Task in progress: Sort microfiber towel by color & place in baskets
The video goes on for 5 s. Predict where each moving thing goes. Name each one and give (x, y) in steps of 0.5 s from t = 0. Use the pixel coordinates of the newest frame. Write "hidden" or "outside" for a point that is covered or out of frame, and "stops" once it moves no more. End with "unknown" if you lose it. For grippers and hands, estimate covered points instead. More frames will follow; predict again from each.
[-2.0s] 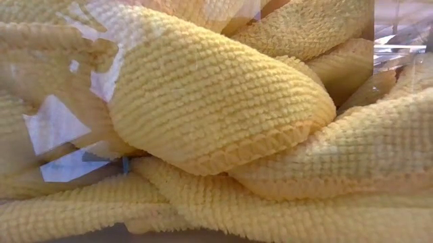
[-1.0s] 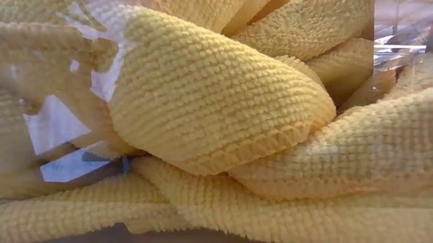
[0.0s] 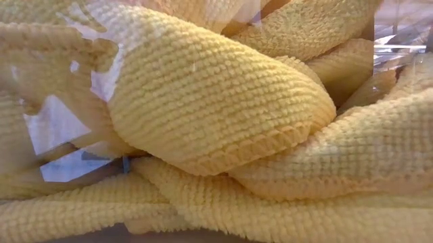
clear basket of yellow towels: (216, 120) (216, 120) (216, 120) (216, 120) (216, 120) (216, 120) (216, 120) (216, 120) (219, 127) (215, 127) (209, 125)

